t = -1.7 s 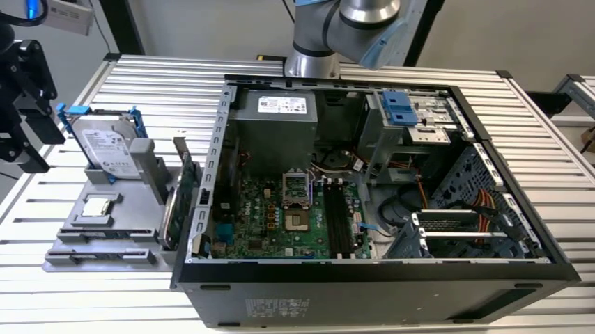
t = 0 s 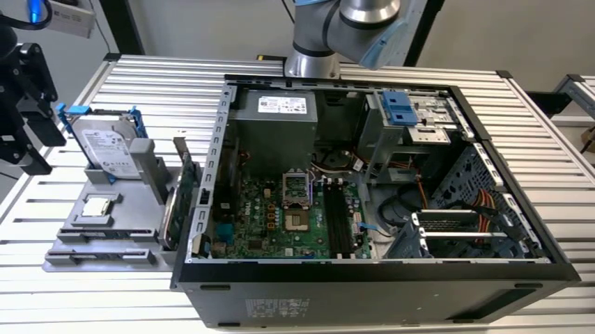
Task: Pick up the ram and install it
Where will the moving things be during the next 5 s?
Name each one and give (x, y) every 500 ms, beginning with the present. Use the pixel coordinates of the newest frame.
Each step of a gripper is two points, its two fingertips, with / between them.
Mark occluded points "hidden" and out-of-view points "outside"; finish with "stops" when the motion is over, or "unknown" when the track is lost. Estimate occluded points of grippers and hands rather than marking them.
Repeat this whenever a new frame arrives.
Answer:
gripper: (58, 121)/(27, 180) (58, 122)/(28, 181) (59, 123)/(29, 182) (61, 125)/(31, 184) (62, 127)/(33, 186) (62, 128)/(33, 187) (63, 129)/(34, 187) (65, 131)/(36, 189) (66, 134)/(38, 192) (68, 136)/(40, 194) (69, 139)/(43, 196)

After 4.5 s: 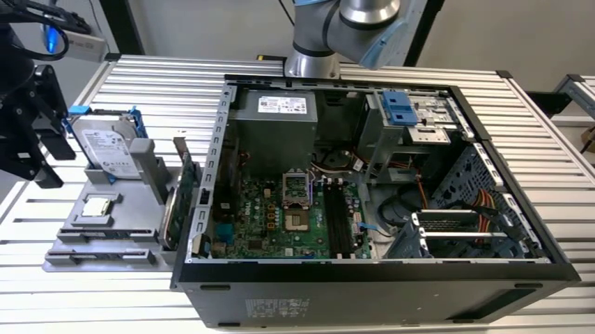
gripper: (68, 136)/(40, 194) (69, 139)/(43, 196) (71, 141)/(44, 199) (73, 144)/(47, 201) (74, 147)/(49, 204) (76, 149)/(50, 206) (76, 150)/(52, 207) (77, 152)/(53, 209) (78, 154)/(54, 210) stops

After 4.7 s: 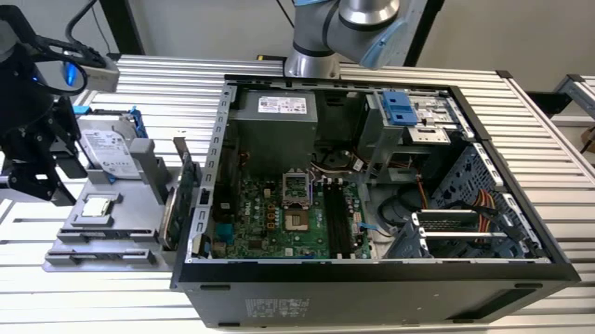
gripper: (79, 156)/(55, 213) (81, 158)/(57, 215) (81, 160)/(57, 216) (82, 160)/(58, 216) (82, 162)/(59, 218) (84, 165)/(61, 221) (86, 169)/(63, 224) (89, 173)/(65, 228) (92, 175)/(66, 230) (94, 179)/(67, 233) (96, 182)/(70, 237)

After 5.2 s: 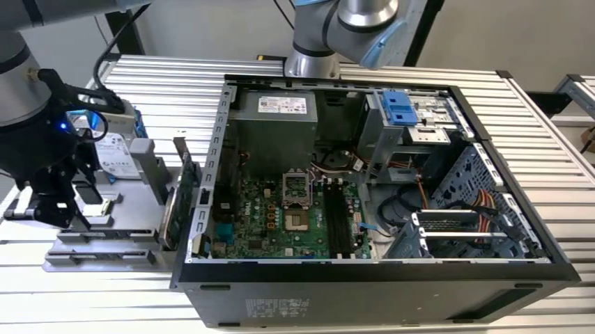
gripper: (97, 184)/(71, 238) (99, 187)/(73, 241) (100, 191)/(75, 244) (101, 194)/(77, 248) (101, 199)/(76, 253) (100, 206)/(75, 262) (101, 211)/(76, 267) (102, 214)/(78, 270) (102, 217)/(79, 273) (102, 219)/(79, 275) (104, 222)/(81, 277)

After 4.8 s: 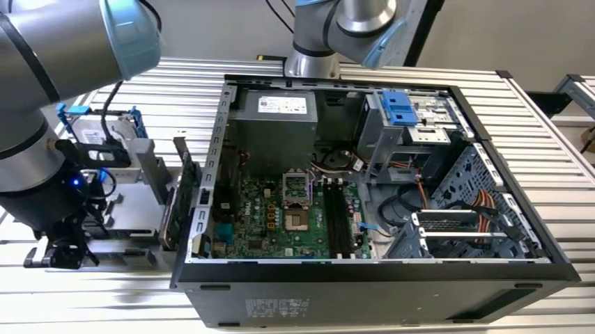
gripper: (103, 221)/(80, 276) (105, 223)/(82, 278) (106, 225)/(84, 280) (107, 227)/(86, 282) (108, 229)/(86, 283) (108, 229)/(86, 283) (108, 229)/(87, 283) (108, 228)/(87, 282) (108, 227)/(87, 281) (108, 226)/(88, 280) (103, 253)/(101, 257)

